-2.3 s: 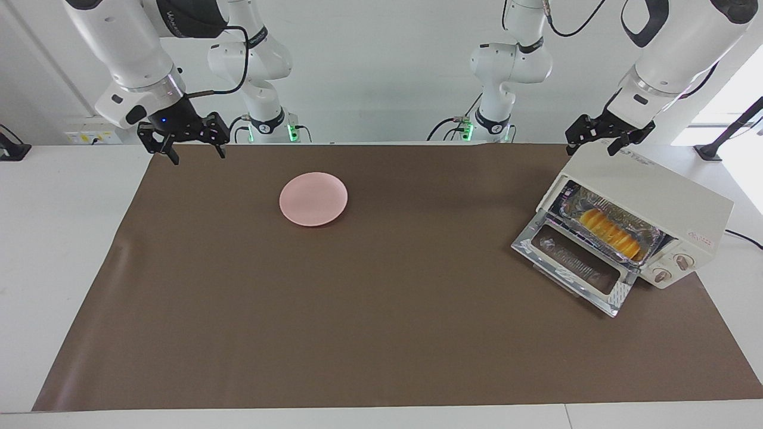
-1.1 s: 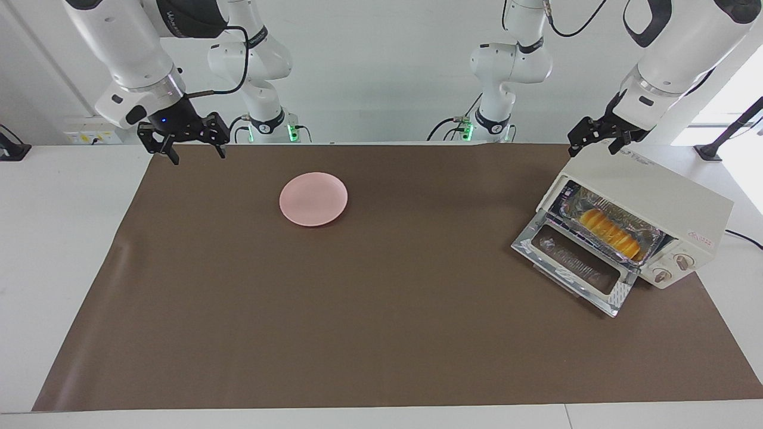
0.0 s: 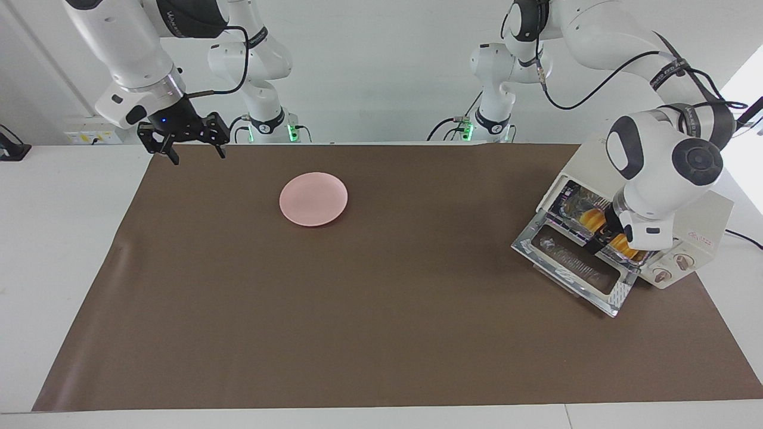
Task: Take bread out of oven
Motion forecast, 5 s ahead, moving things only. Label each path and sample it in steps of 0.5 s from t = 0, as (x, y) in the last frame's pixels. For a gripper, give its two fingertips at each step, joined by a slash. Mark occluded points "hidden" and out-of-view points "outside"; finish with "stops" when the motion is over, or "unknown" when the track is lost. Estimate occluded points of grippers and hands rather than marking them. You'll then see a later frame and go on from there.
ridged yellow bread: (610, 234) (610, 234) (610, 235) (607, 243) (542, 262) (446, 258) (413, 255) stops
aluminium foil tray: (609, 228) (609, 228) (609, 228) (608, 235) (546, 253) (454, 251) (420, 248) stops
robot's left gripper: (590, 249)/(614, 225) (581, 257)/(603, 234) (576, 254)/(592, 238) (584, 245)/(585, 244) (519, 259)/(519, 259) (418, 248)/(419, 248) (396, 242)/(397, 242) (393, 252)/(421, 249) (509, 215)/(543, 205) (589, 172)/(625, 164) (584, 168)/(619, 160)
robot's right gripper: (179, 160)/(221, 155) (179, 160)/(221, 155) (179, 160)/(221, 155) (179, 160)/(221, 155) (179, 160)/(221, 155) (179, 160)/(221, 155) (179, 160)/(221, 155) (179, 160)/(222, 155) (240, 168)/(281, 166) (314, 216)/(349, 217) (361, 237)/(394, 243)

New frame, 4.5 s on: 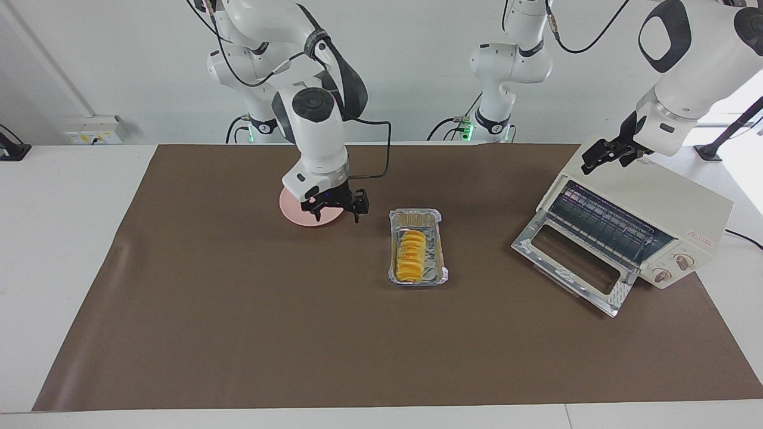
ridged yellow bread: (411, 255) (411, 255) (411, 255) (410, 255) (399, 257) (375, 263) (311, 279) (280, 290) stops
aluminium foil tray: (417, 248) (417, 248) (417, 248) (416, 248) (406, 250) (382, 256) (317, 271) (284, 281) stops
robot's left gripper: (588, 171)/(624, 163) (584, 168)/(619, 160) (586, 168)/(621, 161) (567, 169)/(606, 166) stops
robot's right gripper: (318, 218)/(353, 219) (363, 239)/(396, 244) (368, 246)/(400, 251) (374, 250)/(394, 253) (386, 251)/(387, 251) (360, 253)/(361, 253) (280, 275)/(281, 275) (261, 282)/(262, 282) (249, 268)/(273, 267) (254, 269)/(290, 267) (259, 277)/(294, 277)

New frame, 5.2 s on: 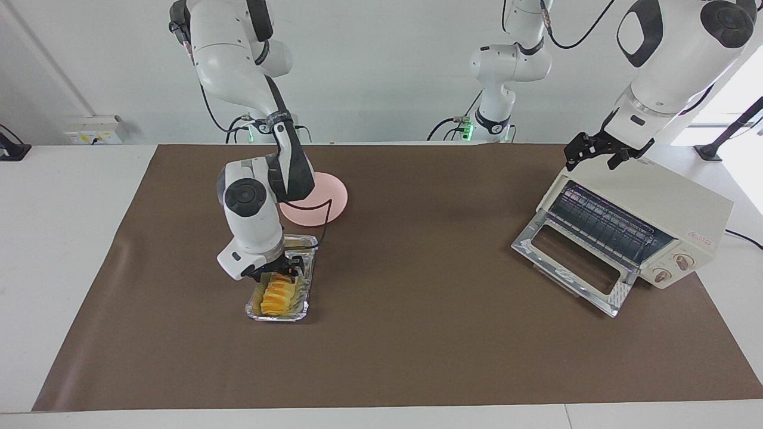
ridged yellow bread: (280, 287) (280, 287) (280, 287) (281, 288) (280, 287) (278, 284) (281, 254) (294, 200) (315, 175) (317, 188) (320, 192)
robot's right gripper: (259, 280)/(292, 280) (260, 276)/(294, 276) (264, 278)/(298, 279) (272, 280)/(300, 281) (281, 281)/(286, 281) (280, 276)/(283, 276) (284, 243)/(287, 244) (297, 187)/(300, 188) (317, 165)/(320, 165) (318, 183)/(321, 182) (318, 185)/(323, 185)

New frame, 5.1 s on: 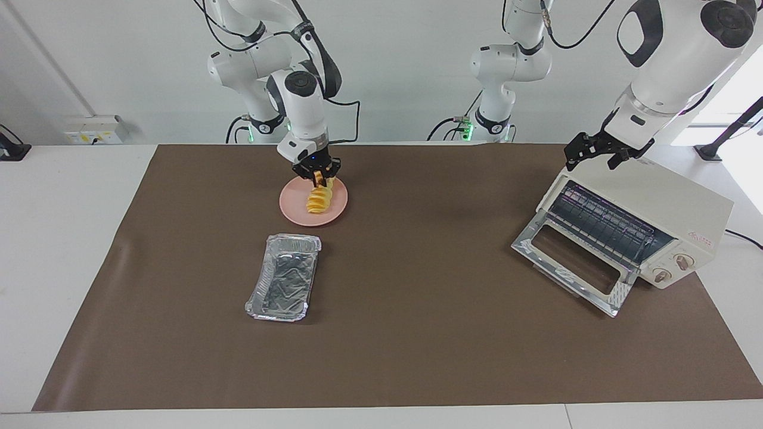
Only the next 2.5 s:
robot's right gripper: (316, 186)/(325, 185) (303, 185)/(333, 183) (257, 178)/(292, 172) (198, 144)/(240, 137) (176, 134)/(220, 127) (183, 159)/(225, 152)

